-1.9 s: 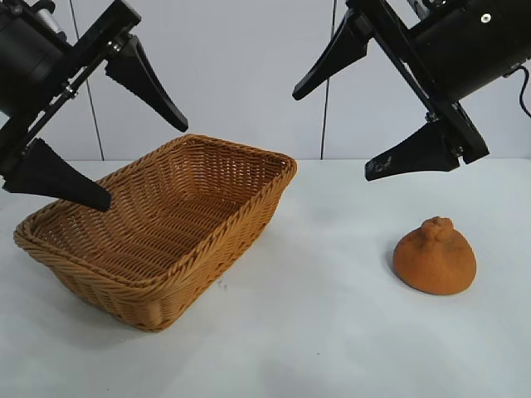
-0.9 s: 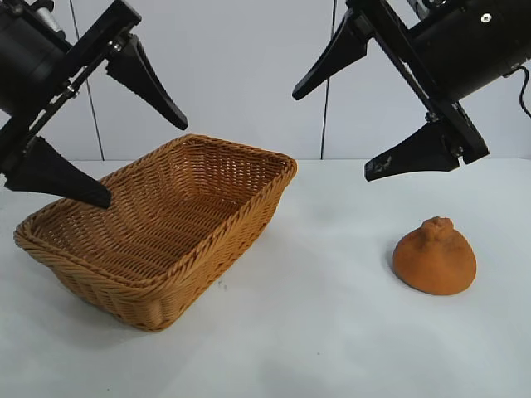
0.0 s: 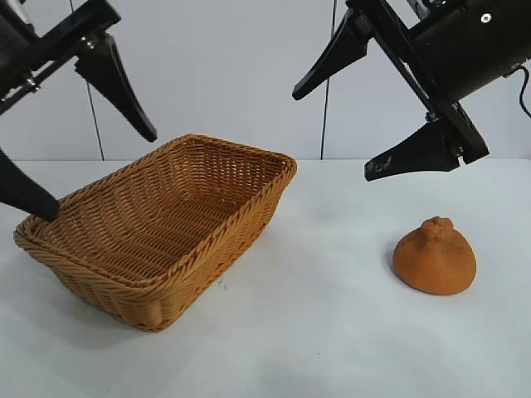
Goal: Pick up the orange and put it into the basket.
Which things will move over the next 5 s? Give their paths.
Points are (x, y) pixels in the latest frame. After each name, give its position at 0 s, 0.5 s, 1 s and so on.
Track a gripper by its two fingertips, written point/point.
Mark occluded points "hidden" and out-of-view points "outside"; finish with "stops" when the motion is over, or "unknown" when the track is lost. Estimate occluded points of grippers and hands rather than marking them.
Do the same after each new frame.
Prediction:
brown wicker basket: (156, 229) (156, 229) (156, 229) (161, 221) (166, 214) (172, 207) (209, 230) (234, 246) (233, 249) stops
robot's left gripper: (21, 223)/(90, 174) (4, 239)/(68, 192) (17, 268)/(77, 223) (62, 320)/(111, 281) (75, 285)/(82, 280) (83, 208)/(90, 205) (125, 244)/(132, 242) (119, 255)/(143, 248) (80, 227)/(132, 217) outside outside

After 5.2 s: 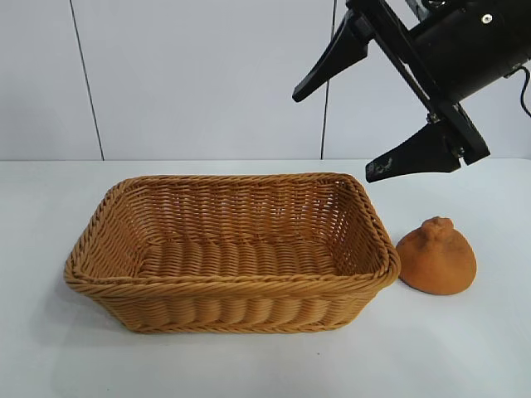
orange with knobbly top: (435, 258) (435, 258) (435, 258) (435, 258) (435, 258) (435, 258) (439, 247) (444, 233) (459, 148) (380, 135) (245, 165)
robot's right gripper: (310, 124)/(355, 172) (309, 126)/(354, 175) (306, 134)/(353, 184) (378, 129)/(437, 152) (454, 170)/(517, 184) (426, 234)/(483, 247) (433, 266)/(454, 272) (449, 204)/(454, 205) (452, 144)/(456, 146) (301, 143)/(306, 145) (231, 223)/(235, 224)

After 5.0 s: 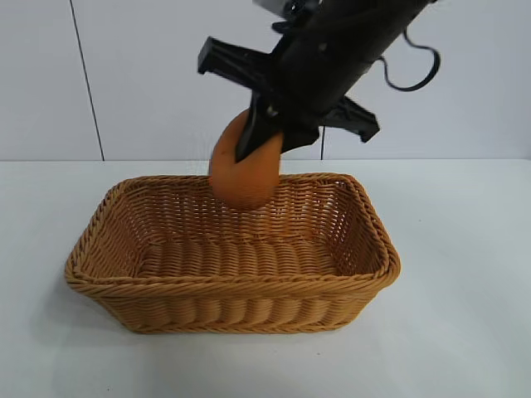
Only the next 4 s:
orange with knobbly top: (246, 158) (235, 241) (250, 259) stops
robot's right gripper: (230, 214)/(234, 216) (215, 249)/(261, 257) (214, 209)/(271, 214) (291, 137)/(348, 133) (454, 118)/(511, 119) (494, 134)/outside outside outside outside

